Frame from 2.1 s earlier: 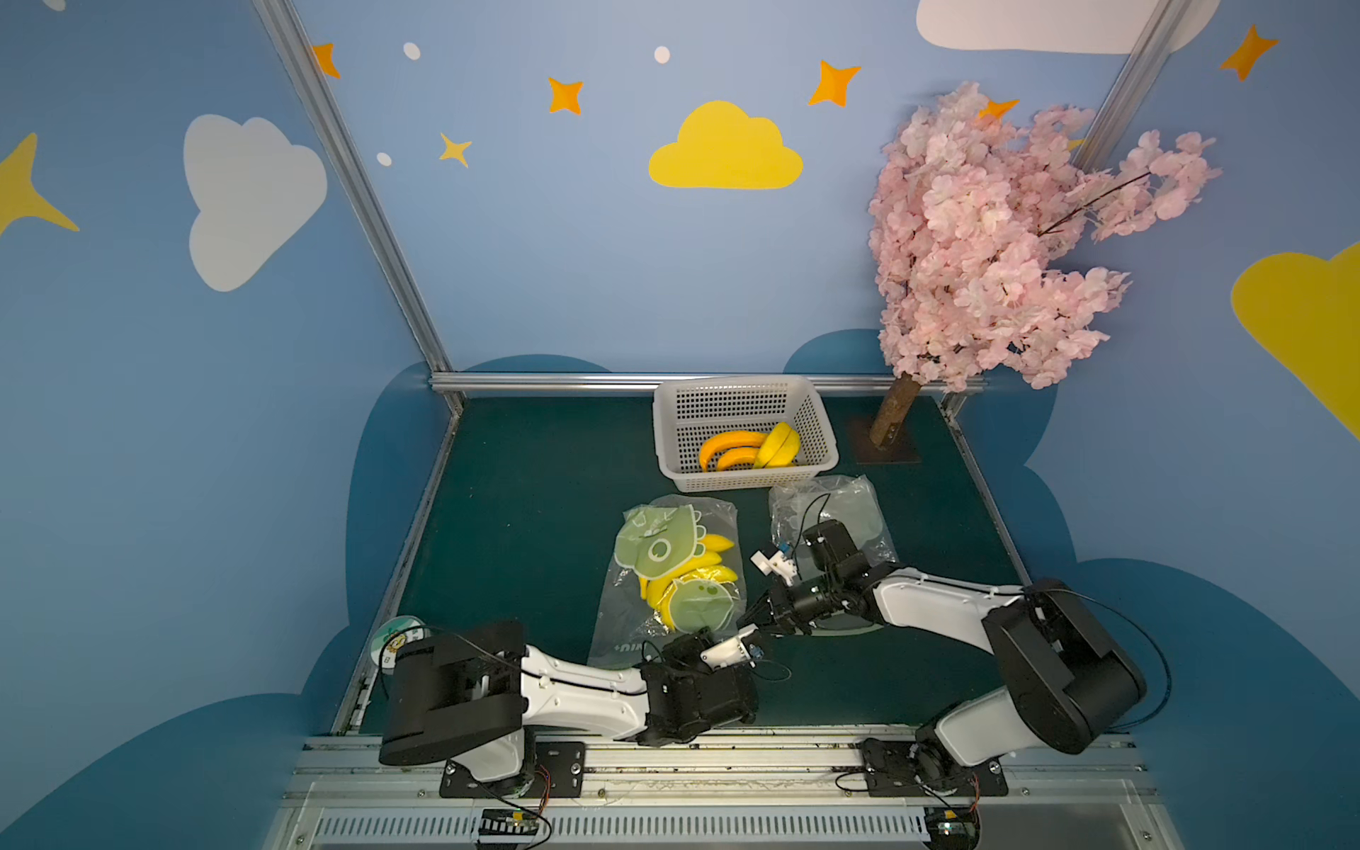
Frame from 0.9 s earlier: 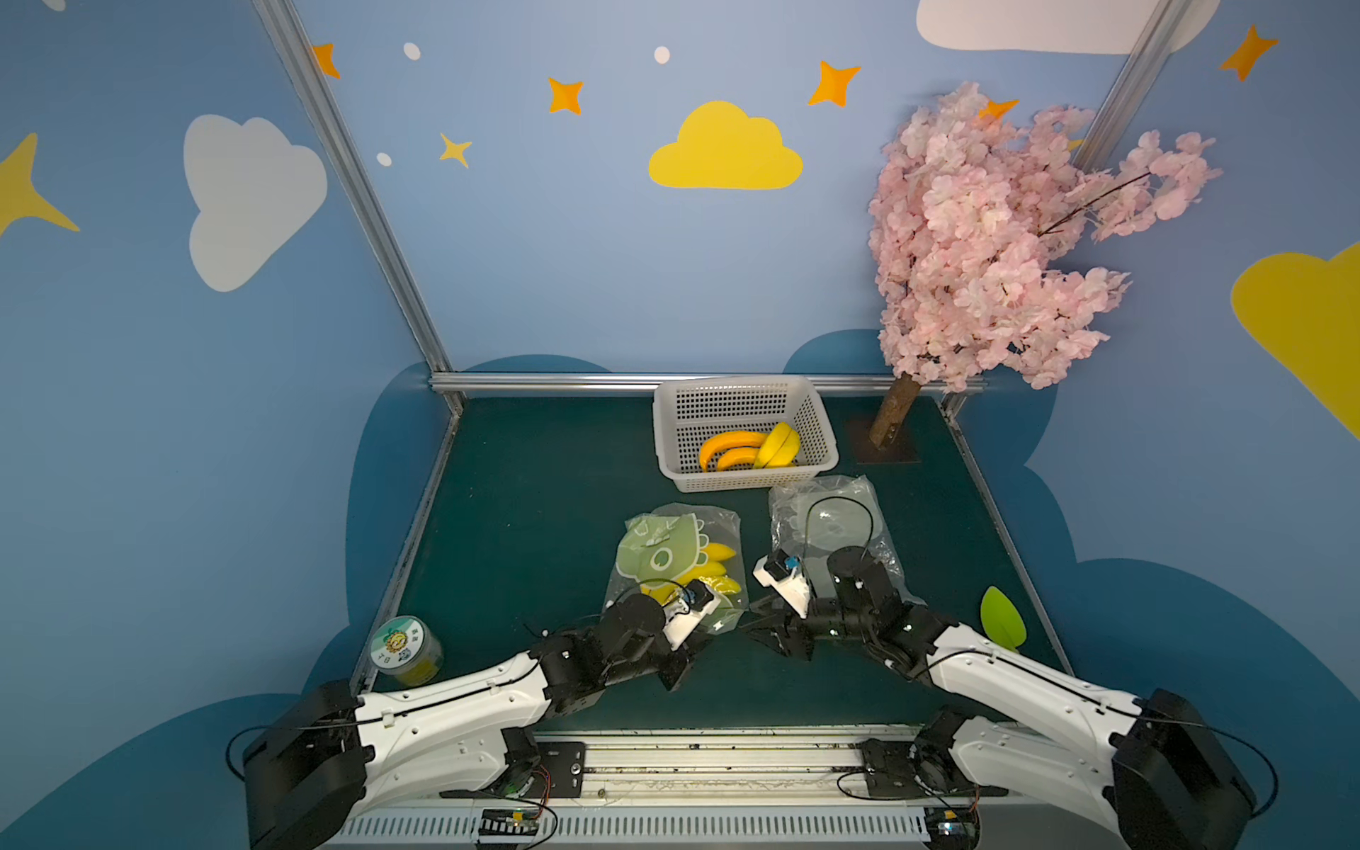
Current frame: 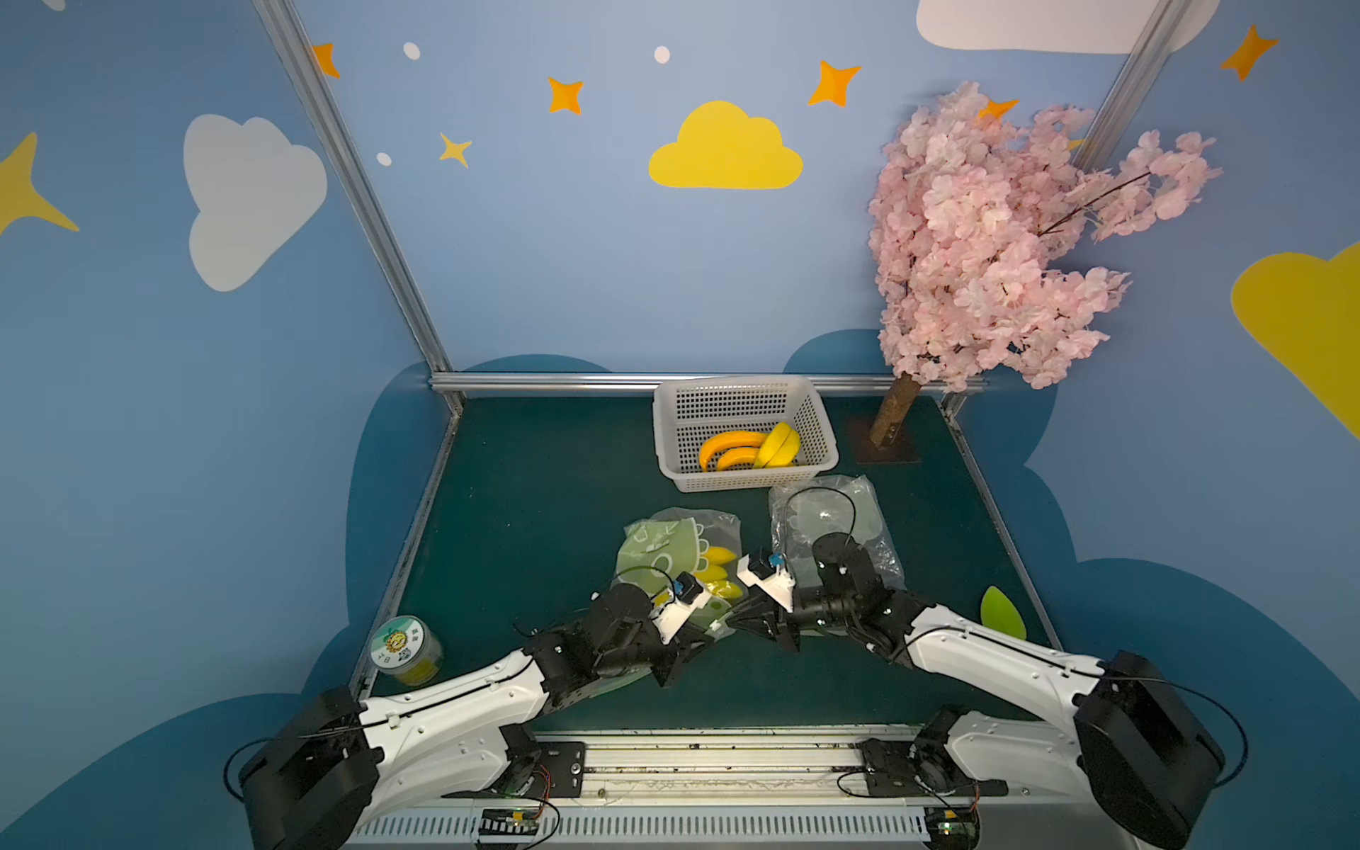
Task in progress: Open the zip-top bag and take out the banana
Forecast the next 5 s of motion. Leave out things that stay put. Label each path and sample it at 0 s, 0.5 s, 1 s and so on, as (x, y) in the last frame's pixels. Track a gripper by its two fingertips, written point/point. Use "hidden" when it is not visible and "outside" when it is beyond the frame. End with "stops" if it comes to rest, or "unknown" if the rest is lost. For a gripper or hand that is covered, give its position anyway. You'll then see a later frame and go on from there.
zip-top bag with green print: (667, 589) (667, 589) (667, 589) (667, 589) (667, 589) (667, 589) (670, 589) (672, 589) (677, 589) (687, 586) (696, 581)
yellow banana: (697, 599) (697, 599) (697, 599) (697, 599) (697, 599) (697, 599) (699, 599) (701, 597) (705, 595) (711, 589) (719, 582)
robot's right gripper: (727, 622)/(728, 616) (727, 625)/(727, 625) (728, 627)/(728, 627) (729, 628)/(729, 628) (729, 628)/(729, 628) (728, 628)/(728, 628) (730, 620)/(730, 620) (736, 615)/(736, 615) (744, 603)/(744, 603) (757, 588)/(757, 588) (774, 571)/(774, 571)

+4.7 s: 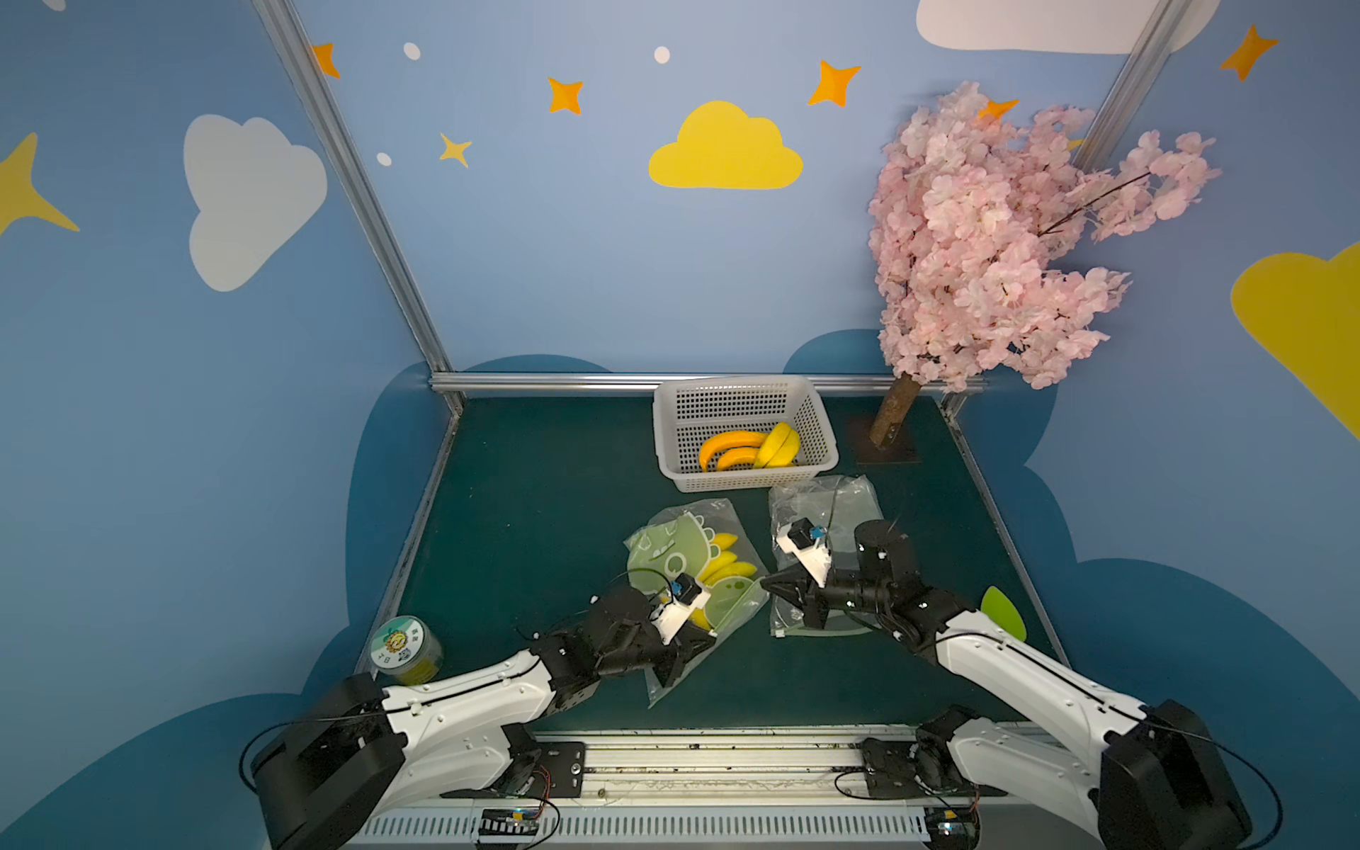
zip-top bag with green print: (691, 584) (700, 578) (710, 572) (717, 568) stops
yellow banana: (714, 586) (722, 579) (730, 572) (734, 568) stops
robot's left gripper: (712, 638)/(714, 640) (706, 645)/(708, 647) (704, 650)/(706, 652) (703, 654)/(705, 656) (701, 654)/(703, 656) (694, 613)/(714, 637) (696, 599)/(716, 618) (702, 598)/(720, 617) (708, 610)/(720, 623) (712, 622)/(721, 632) (717, 631)/(718, 632)
robot's right gripper: (764, 580)/(764, 580) (781, 565)/(781, 565) (799, 555)/(799, 555) (803, 551)/(803, 551) (807, 549)/(807, 549) (801, 548)/(801, 548) (797, 551)/(797, 551) (797, 551)/(797, 551) (797, 551)/(797, 551) (801, 551)/(801, 551) (806, 560)/(819, 552)

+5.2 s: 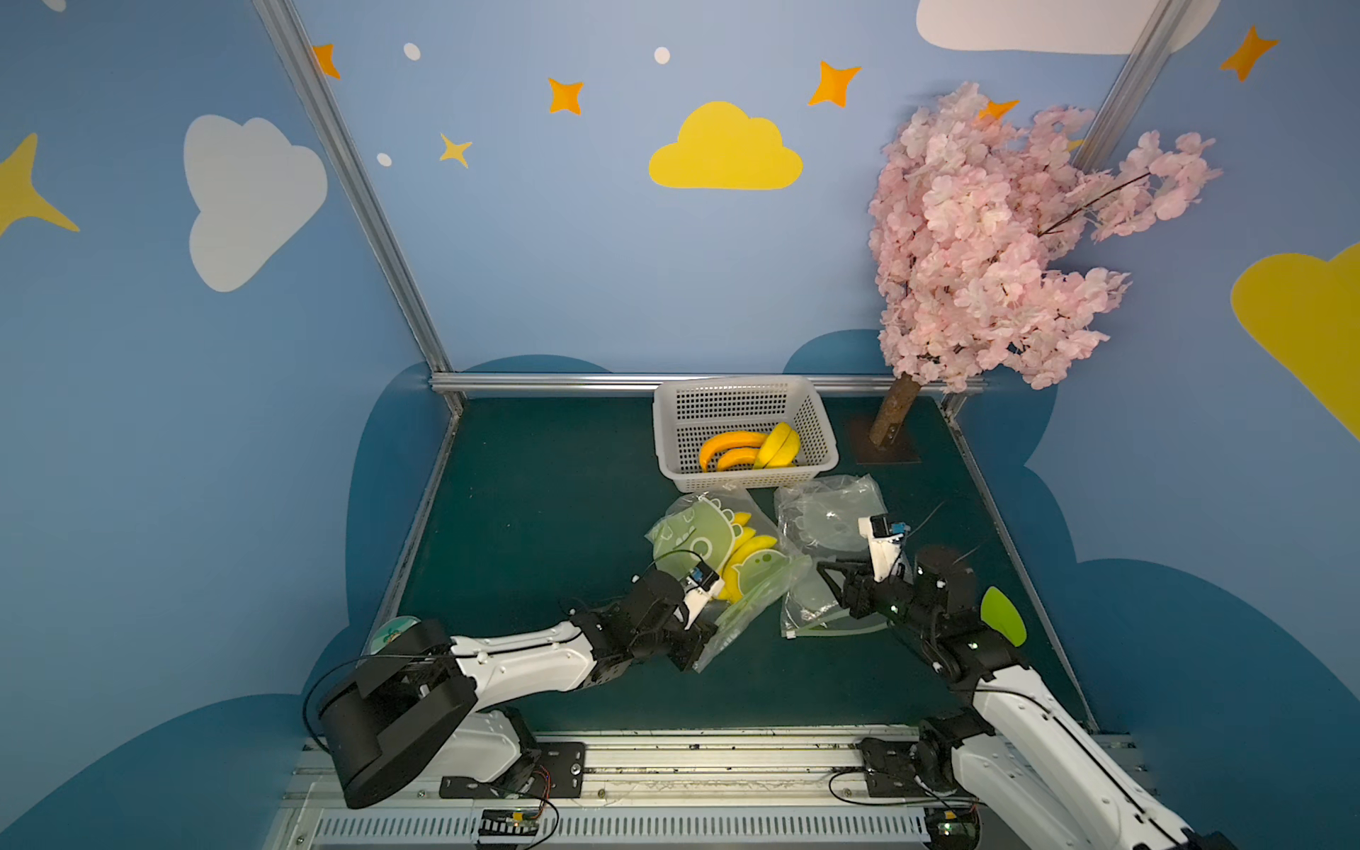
robot's right gripper: (818, 565)/(835, 559) (753, 625)/(766, 612) (753, 614)/(767, 600) (754, 623)/(767, 612) (752, 624)/(766, 613) (746, 616)/(760, 604) (742, 625)/(755, 614) (725, 621)/(738, 610) (728, 616)/(745, 603) (726, 612)/(739, 602) (728, 610)/(728, 610)

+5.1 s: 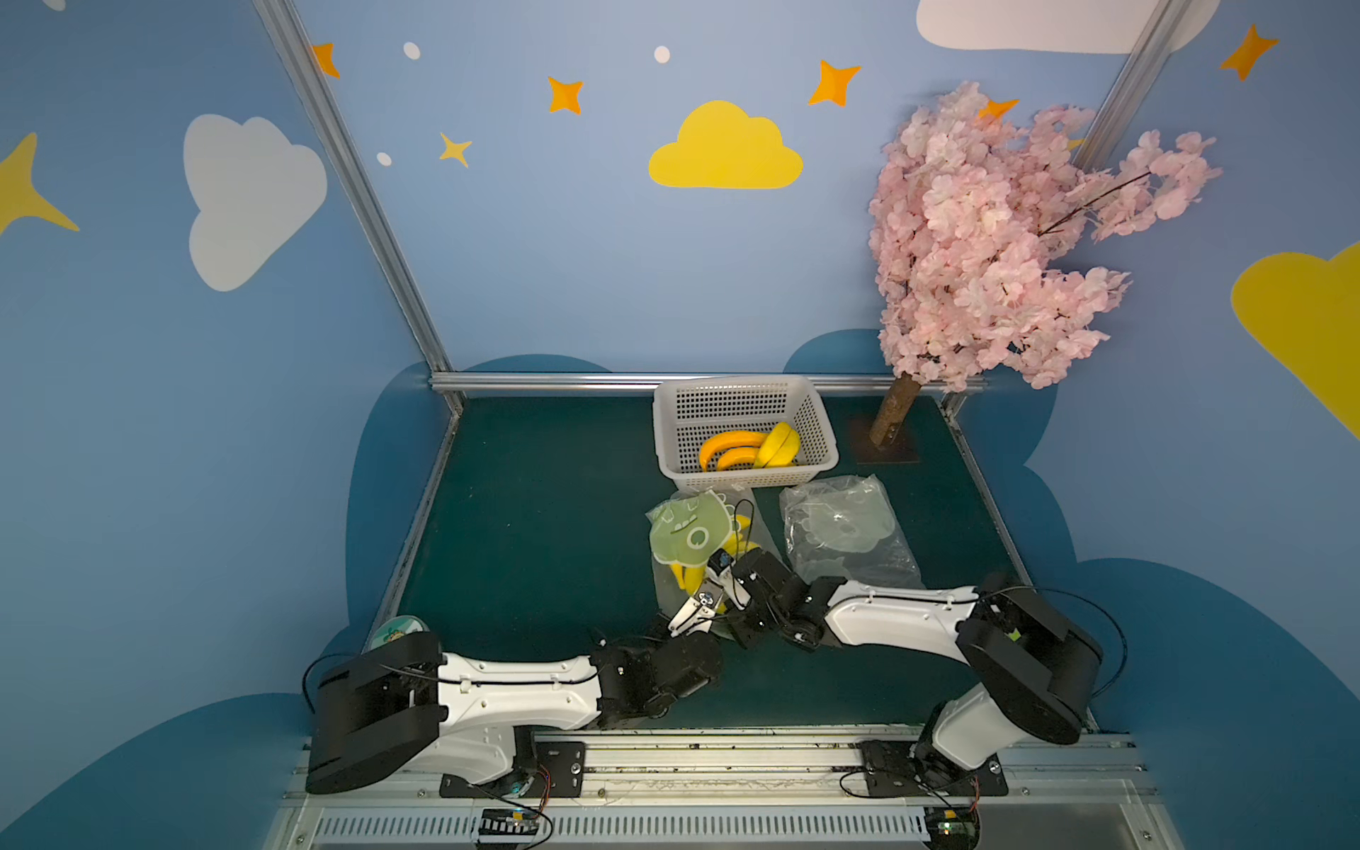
yellow banana: (725, 569) (725, 572) (732, 578) (738, 583) (741, 588) (749, 594) (752, 598) (754, 603) (752, 606) (744, 602) (736, 600)
yellow banana: (708, 555) (708, 555) (712, 555) (716, 555) (717, 555) (721, 560) stops
robot's left gripper: (702, 608)/(702, 608) (705, 605)/(705, 605) (705, 599)/(705, 599) (708, 595)/(709, 595) (705, 595)/(706, 595) (709, 599)/(709, 600) (712, 588)/(712, 588) (722, 590)/(722, 590) (722, 584)/(722, 584) stops
robot's right gripper: (729, 613)/(729, 612) (735, 616)/(735, 615) (744, 627)/(744, 627) (748, 627)/(748, 627) (744, 632)/(744, 632) (744, 628)/(744, 628) (751, 642)/(751, 642) (754, 644)/(754, 644) (749, 642)/(749, 642) (731, 631)/(731, 631) (726, 625)/(726, 625)

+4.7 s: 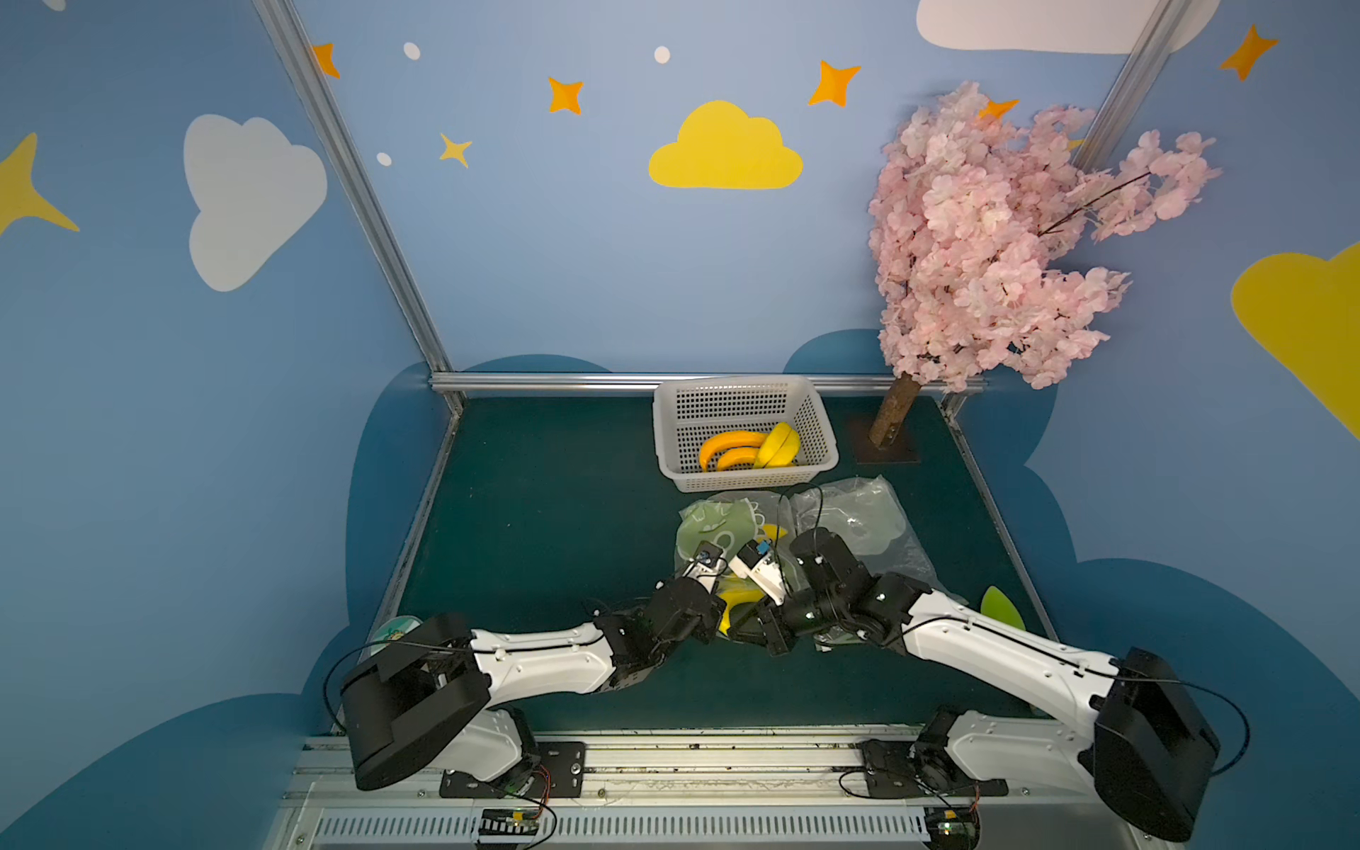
robot's left gripper: (713, 582)/(714, 582) (712, 581)/(713, 581) (696, 592)/(696, 592) (694, 593)/(694, 593) (700, 599)/(700, 599) (695, 599)/(696, 600) stops

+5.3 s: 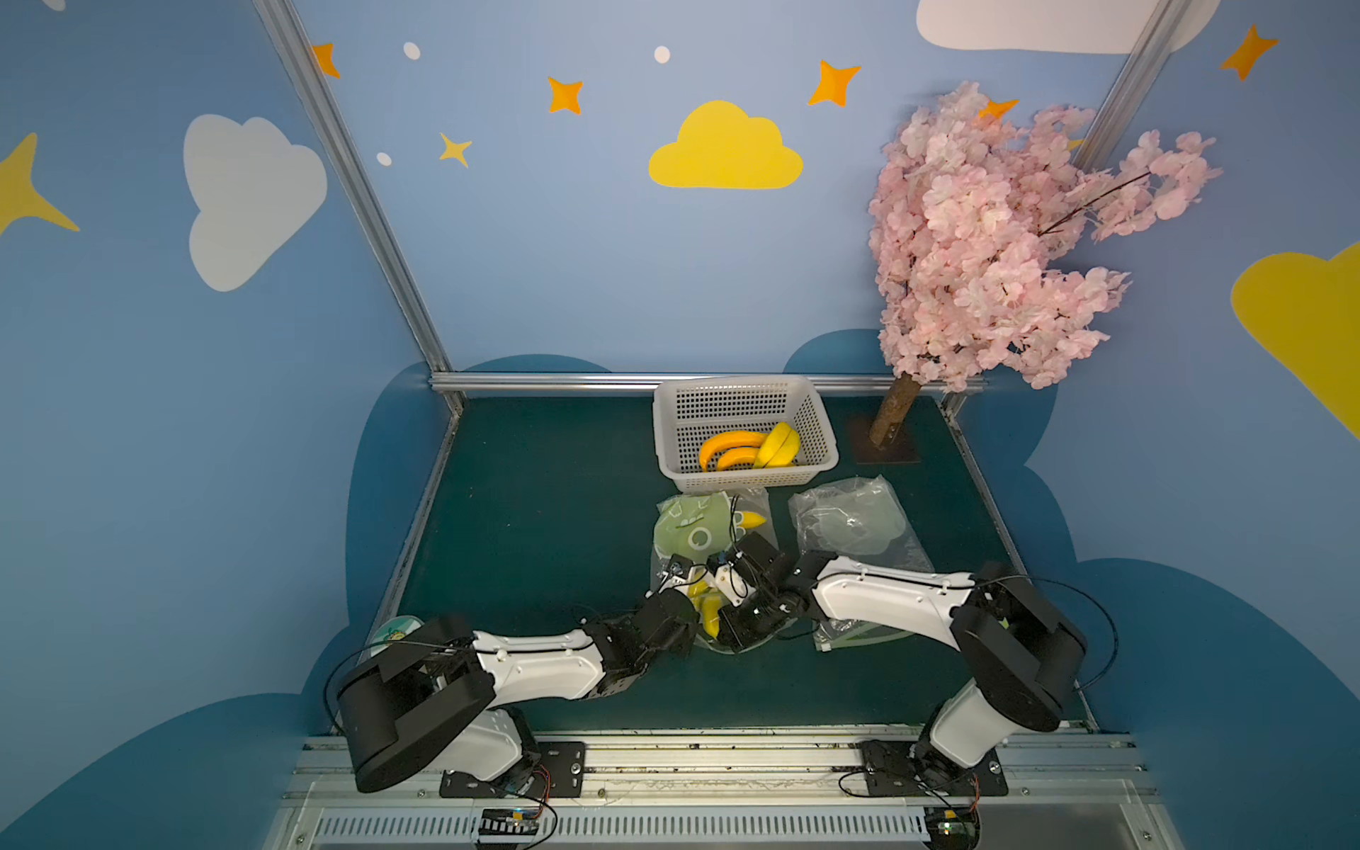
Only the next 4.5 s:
zip-top bag with green print: (716, 569) (722, 572) (735, 569) (740, 569) (744, 569) (738, 567) (696, 564) (670, 565) stops
empty clear plastic bag: (863, 559) (863, 559) (869, 561) (880, 570) (890, 579) (900, 586) stops
yellow banana: (720, 599) (725, 606) (720, 620) (717, 602) (713, 583) (741, 508) (738, 456) (733, 449) (750, 447) (767, 444)
yellow banana: (708, 552) (716, 559) (720, 563) (724, 566) (727, 568) (726, 569) (691, 563) (666, 559) stops
robot's left gripper: (686, 603)/(686, 603) (687, 597)/(687, 597) (679, 587)/(680, 587) (686, 588)/(686, 588) (687, 585)/(687, 585) (677, 580)/(678, 580) (621, 581)/(621, 581) (576, 600)/(576, 600) (574, 600)/(574, 599) (645, 595)/(645, 595)
robot's right gripper: (719, 641)/(719, 641) (721, 647)/(721, 647) (723, 661)/(723, 661) (715, 657)/(715, 657) (708, 628)/(708, 628) (750, 567)/(750, 567) (721, 469)/(721, 469) (725, 470)/(725, 470) (732, 496)/(750, 488) (746, 568)/(763, 557)

